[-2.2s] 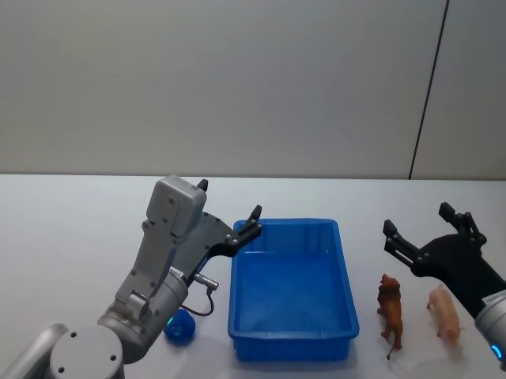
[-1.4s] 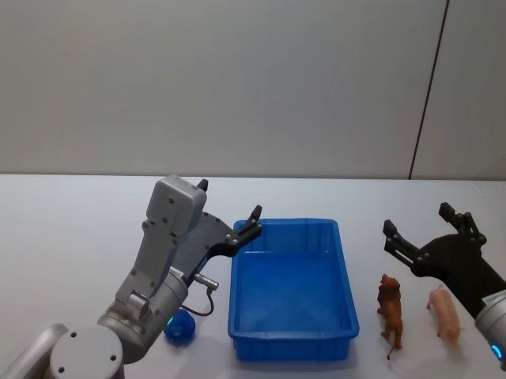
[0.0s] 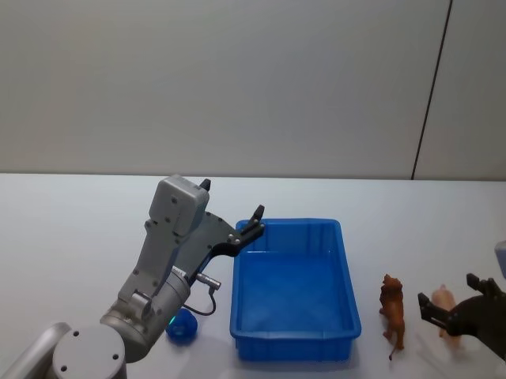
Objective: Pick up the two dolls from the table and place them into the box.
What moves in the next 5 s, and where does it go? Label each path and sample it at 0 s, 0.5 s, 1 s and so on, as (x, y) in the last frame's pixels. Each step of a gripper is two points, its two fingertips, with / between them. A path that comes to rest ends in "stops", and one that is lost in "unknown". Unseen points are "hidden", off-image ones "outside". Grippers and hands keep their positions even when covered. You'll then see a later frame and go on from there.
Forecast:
pink toy pig: (445, 313) (445, 313) (445, 313) (443, 311) (439, 291) (422, 254) (379, 226) (321, 292) (310, 315) stops
robot's right gripper: (418, 300)/(463, 280) (418, 318)/(462, 299) (419, 326)/(462, 310) (424, 325)/(451, 317) (429, 308)/(446, 304) (416, 262)/(433, 256) (372, 240)/(388, 232) (314, 269)/(331, 256) (287, 293)/(320, 267) (325, 279)/(365, 254) (359, 286)/(401, 264)

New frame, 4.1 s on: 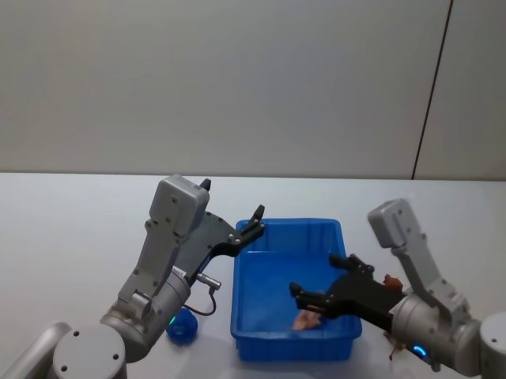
brown toy lion: (391, 311) (391, 311) (391, 311) (391, 311) (390, 311) (386, 311) (391, 294) (381, 260) (344, 251) (309, 262) (293, 270)
robot's right gripper: (290, 292)/(326, 263) (334, 279)/(374, 254) (362, 288)/(404, 267) (372, 305)/(413, 287) (369, 318)/(406, 302) (375, 320)/(395, 311) (385, 305)/(400, 299) (378, 267)/(393, 261) (336, 246)/(350, 238) (294, 262)/(318, 247) (304, 259)/(344, 235)

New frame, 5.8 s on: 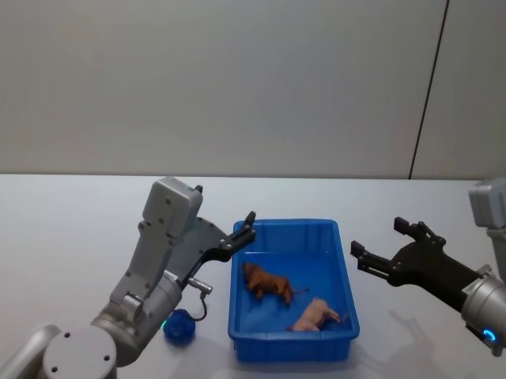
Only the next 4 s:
round blue toy: (179, 327) (179, 327) (179, 327) (179, 327) (179, 327) (183, 328) (184, 311) (189, 276) (210, 235)
robot's left gripper: (200, 189)/(250, 213) (159, 224)/(209, 244) (145, 268)/(192, 287) (156, 297)/(199, 318) (162, 311)/(201, 334) (170, 322)/(195, 337) (171, 319)/(192, 333) (177, 270)/(194, 282) (213, 222)/(228, 232)

